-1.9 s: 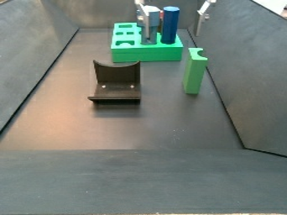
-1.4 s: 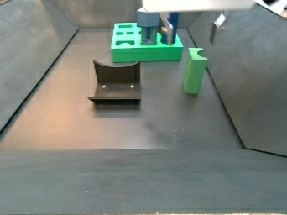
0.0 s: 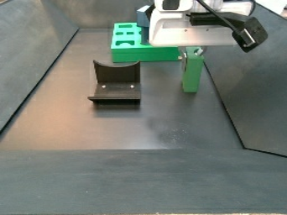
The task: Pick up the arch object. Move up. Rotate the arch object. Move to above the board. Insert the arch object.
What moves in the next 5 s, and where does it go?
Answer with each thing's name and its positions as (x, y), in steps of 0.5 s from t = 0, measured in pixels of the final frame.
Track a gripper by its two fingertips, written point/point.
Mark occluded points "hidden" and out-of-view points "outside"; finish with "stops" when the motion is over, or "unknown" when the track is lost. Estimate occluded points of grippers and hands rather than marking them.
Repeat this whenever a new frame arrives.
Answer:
green arch block: (193, 70) (194, 64) (195, 58) (195, 45) (193, 24) (193, 7) (193, 2) (193, 2) (192, 2) (192, 3) (190, 12)
gripper: (181, 69)/(195, 68) (181, 66)/(195, 66) (182, 62)/(196, 62) (183, 46)/(198, 46) (177, 22)/(195, 23) outside outside outside outside outside outside

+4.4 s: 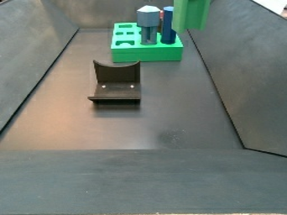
green arch block: (192, 2) (191, 10) (190, 18) (187, 33) (182, 57) (180, 69) (179, 73) stops
gripper: outside outside (187, 0)/(191, 5) (182, 30)/(185, 36) (178, 53)/(180, 61) (174, 62)/(179, 79) (176, 45)/(182, 61) (175, 37)/(189, 53) (171, 39)/(194, 52) (166, 40)/(198, 50) (164, 43)/(200, 48)

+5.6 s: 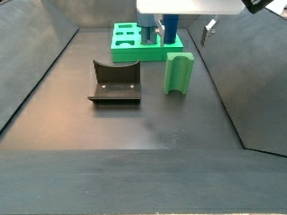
green arch block: (178, 73) (179, 73) (181, 70) (188, 52) (199, 25) (207, 1) hidden hidden hidden hidden hidden
gripper: (164, 45)/(199, 46) (163, 63)/(196, 63) (171, 71)/(185, 71) (178, 52)/(194, 52) (187, 24)/(205, 24) outside outside outside outside outside outside

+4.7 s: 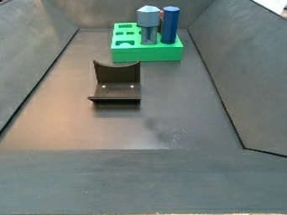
green arch block: hidden hidden hidden hidden (125, 0) (118, 4) (121, 14) (125, 20) (122, 21) (118, 24) (124, 26)
gripper: outside outside outside outside outside outside/(125, 0) (114, 14)/(126, 14) (119, 19)/(131, 19) (116, 19)/(128, 19) (111, 22)/(123, 22) (118, 24)/(129, 24)

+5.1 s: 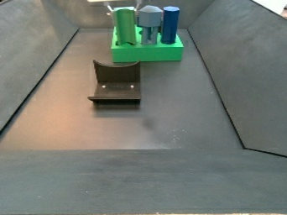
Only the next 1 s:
green arch block: (125, 26) (124, 29) (123, 35)
gripper: (120, 25)/(132, 24) (119, 26)/(130, 25) (118, 34)/(129, 33)

